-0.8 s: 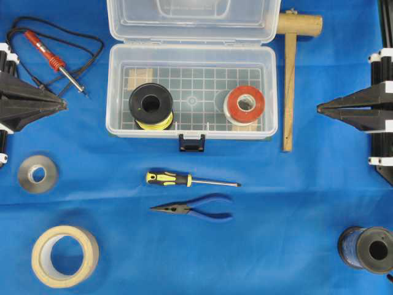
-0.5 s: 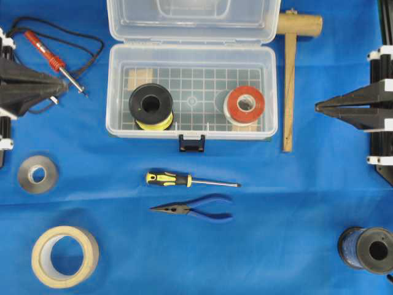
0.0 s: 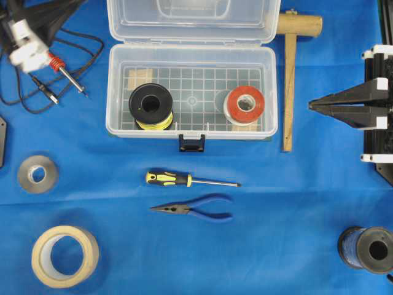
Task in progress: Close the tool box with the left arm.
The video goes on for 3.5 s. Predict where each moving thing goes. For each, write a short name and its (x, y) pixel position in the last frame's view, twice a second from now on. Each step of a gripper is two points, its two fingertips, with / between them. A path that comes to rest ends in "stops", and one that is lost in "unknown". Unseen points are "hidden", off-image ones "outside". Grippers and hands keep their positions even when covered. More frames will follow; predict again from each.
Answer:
clear plastic tool box lid: (193, 16) (193, 16) (193, 16) (194, 16) (196, 18) (195, 59) (193, 81) (193, 82)
left gripper: (85, 0)/(87, 0) outside outside outside outside (142, 62)/(145, 102) (109, 61)/(107, 107) (72, 73)/(71, 120)
right gripper: (309, 104)/(309, 107) (304, 105)/(304, 108) (300, 106)/(300, 109) (296, 106)/(296, 109) (296, 106)/(296, 109) (296, 106)/(296, 109) (298, 106)/(298, 109) (302, 105)/(302, 108)

